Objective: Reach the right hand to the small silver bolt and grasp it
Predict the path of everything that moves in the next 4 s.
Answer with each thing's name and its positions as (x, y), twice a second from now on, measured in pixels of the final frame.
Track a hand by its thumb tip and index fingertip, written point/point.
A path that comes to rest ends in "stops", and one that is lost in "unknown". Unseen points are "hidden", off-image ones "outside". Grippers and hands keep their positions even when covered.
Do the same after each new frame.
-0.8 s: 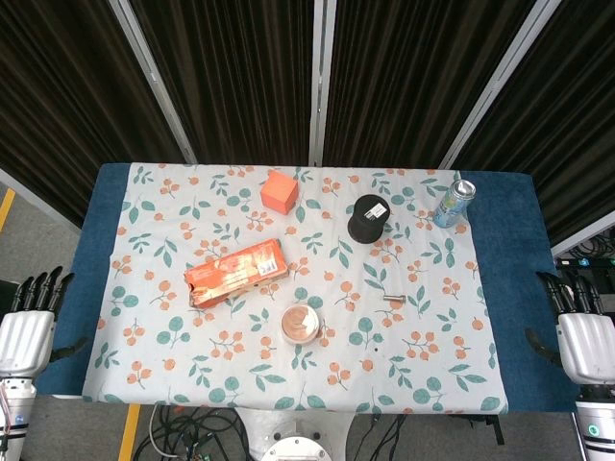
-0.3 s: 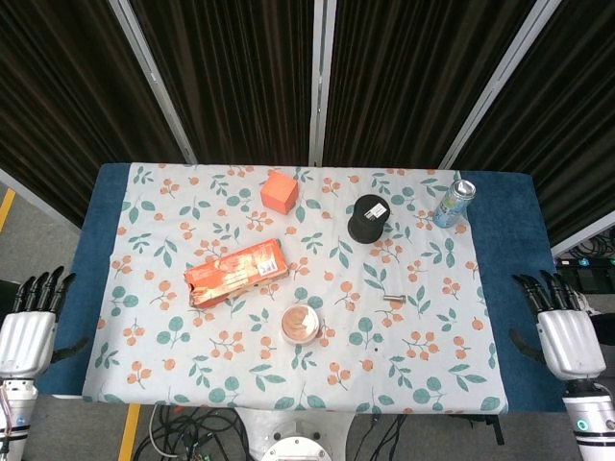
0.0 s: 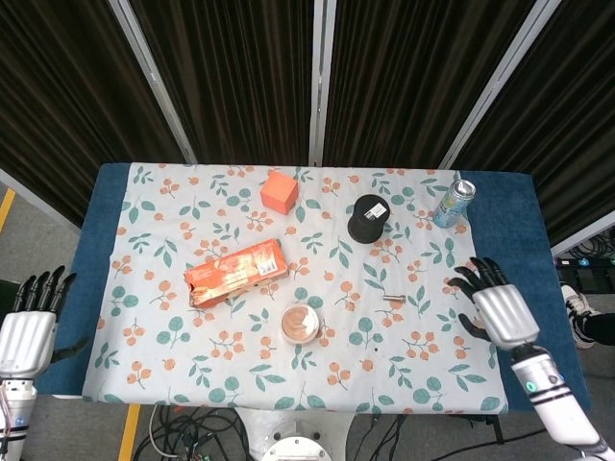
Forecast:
right robot hand: (460, 315)/(448, 282) (399, 301)/(389, 282) (393, 302)/(386, 291) (388, 300)/(383, 293) (389, 297)/(383, 290) (388, 298)/(382, 291) (387, 300)/(380, 293) (407, 298)/(399, 281) (448, 296)/(438, 261)

